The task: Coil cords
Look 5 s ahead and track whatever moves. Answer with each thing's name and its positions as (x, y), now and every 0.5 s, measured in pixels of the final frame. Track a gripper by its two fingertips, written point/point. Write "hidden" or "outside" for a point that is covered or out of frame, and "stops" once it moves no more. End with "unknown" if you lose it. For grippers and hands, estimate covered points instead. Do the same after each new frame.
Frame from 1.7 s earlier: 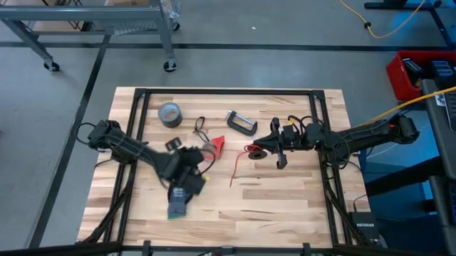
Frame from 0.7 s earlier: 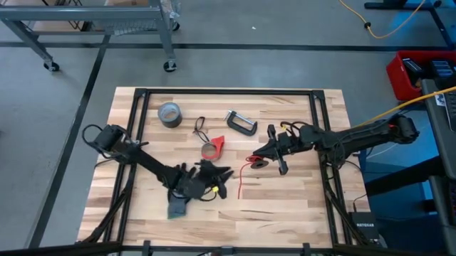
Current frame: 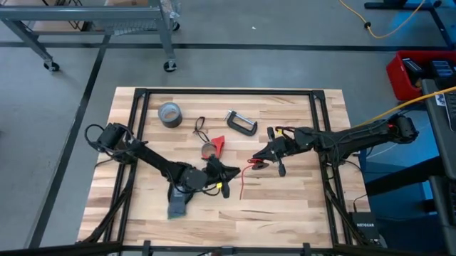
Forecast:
black spool of red wire: (259, 165) (259, 164) (258, 164) (257, 163) (256, 160) (255, 158) (255, 156) (254, 154) (254, 153) (257, 161) (259, 167)
robot's left gripper: (240, 169)/(240, 170) (242, 171)/(243, 176) (242, 168)/(244, 172) (243, 164)/(245, 168) (244, 166)/(244, 166) (242, 172)/(242, 172) (239, 180)/(239, 180) (238, 181)/(238, 181) (238, 175)/(239, 179) (230, 178)/(231, 181) (238, 163)/(239, 166)
robot's right gripper: (253, 157)/(253, 156) (253, 155)/(253, 155) (253, 156)/(253, 155) (253, 155)/(253, 155) (252, 153)/(252, 152) (252, 148)/(252, 148) (251, 146)/(251, 145) (252, 142)/(252, 142) (252, 142)/(252, 141) (252, 149)/(252, 149) (254, 158)/(254, 158)

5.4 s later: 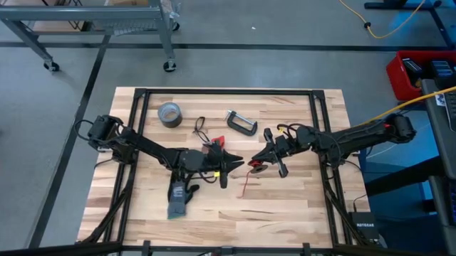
black spool of red wire: (257, 168) (253, 165) (253, 165) (253, 164) (253, 164) (254, 164) (253, 163) (250, 161) (239, 145) (240, 140) (241, 135)
robot's left gripper: (243, 159)/(244, 162) (244, 160)/(245, 164) (244, 159)/(245, 163) (245, 158)/(246, 161) (247, 159)/(247, 161) (247, 160)/(247, 160) (246, 160)/(246, 160) (245, 157)/(245, 157) (232, 142)/(232, 142) (232, 137)/(232, 137) (233, 134)/(233, 134)
robot's right gripper: (252, 159)/(252, 158) (249, 155)/(249, 155) (250, 155)/(249, 154) (250, 154)/(249, 154) (249, 153)/(249, 153) (249, 153)/(249, 153) (249, 152)/(249, 151) (249, 153)/(248, 145) (250, 161)/(247, 154) (245, 152)/(246, 146) (237, 152)/(237, 147)

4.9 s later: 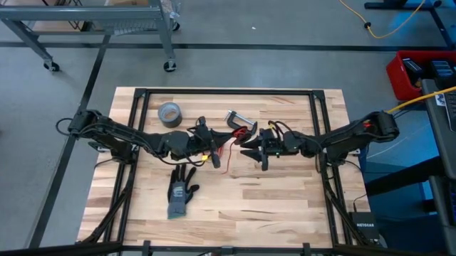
black spool of red wire: (242, 136) (241, 133) (239, 131) (238, 129) (238, 128) (238, 127) (238, 126) (239, 131) (238, 138) (236, 141) (235, 141)
robot's left gripper: (233, 134)/(233, 134) (233, 133)/(233, 133) (230, 132)/(230, 132) (230, 130)/(230, 130) (230, 128)/(230, 128) (230, 127)/(230, 127) (230, 127)/(230, 127) (230, 128)/(230, 128) (230, 138)/(230, 138) stops
robot's right gripper: (241, 151)/(241, 145) (223, 166)/(222, 160) (225, 164)/(224, 158) (228, 163)/(229, 157) (229, 157)/(231, 151) (228, 159)/(230, 153) (228, 158)/(229, 155) (230, 156)/(231, 155) (245, 142)/(245, 142) (248, 131)/(248, 131) (244, 138)/(244, 138)

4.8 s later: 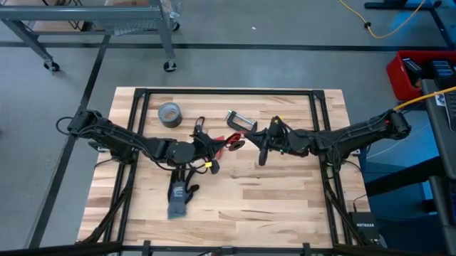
robot's left gripper: (228, 142)/(228, 142) (227, 140)/(227, 140) (227, 136)/(227, 136) (226, 131)/(226, 131) (226, 135)/(226, 135) (228, 135)/(228, 135) (229, 139)/(229, 139) (229, 141)/(229, 141) (226, 147)/(226, 147) (222, 146)/(222, 146) (222, 146)/(222, 146)
robot's right gripper: (245, 135)/(245, 134) (248, 137)/(248, 137) (250, 142)/(250, 142) (249, 149)/(249, 149) (252, 147)/(252, 147) (243, 153)/(243, 153) (239, 148)/(239, 148) (241, 148)/(241, 148) (246, 148)/(246, 148) (245, 146)/(245, 145) (239, 144)/(239, 144)

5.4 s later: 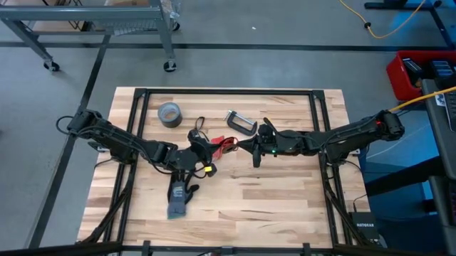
black spool of red wire: (228, 145) (227, 144) (226, 146) (226, 147) (226, 148) (225, 149) (224, 151) (225, 150) (228, 148) (232, 146) (239, 144)
robot's left gripper: (222, 145)/(222, 145) (222, 142)/(222, 142) (219, 148)/(219, 148) (219, 148)/(219, 148) (220, 148)/(220, 148) (217, 149)/(217, 149) (216, 151)/(216, 151) (217, 152)/(217, 152) (221, 149)/(221, 149) (225, 147)/(225, 147) (234, 146)/(234, 146)

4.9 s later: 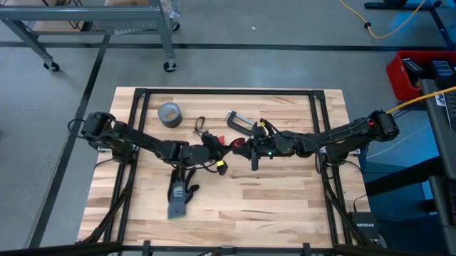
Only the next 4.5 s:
black spool of red wire: (238, 146) (241, 139) (239, 150) (240, 159) (241, 164) (241, 171) (240, 178) (239, 179) (239, 178) (235, 161)
robot's left gripper: (233, 148)/(233, 148) (235, 141)/(235, 141) (231, 150)/(231, 150) (233, 161)/(233, 161) (235, 165)/(235, 165) (235, 170)/(235, 170) (233, 179)/(233, 179) (232, 185)/(232, 185) (235, 172)/(235, 172) (233, 167)/(233, 167)
robot's right gripper: (231, 148)/(232, 148) (231, 149)/(232, 148) (231, 149)/(232, 148) (231, 148)/(231, 147) (231, 152)/(231, 151) (231, 157)/(231, 153) (230, 148)/(231, 144) (231, 140)/(231, 136) (243, 174)/(242, 169) (250, 164)/(251, 159)

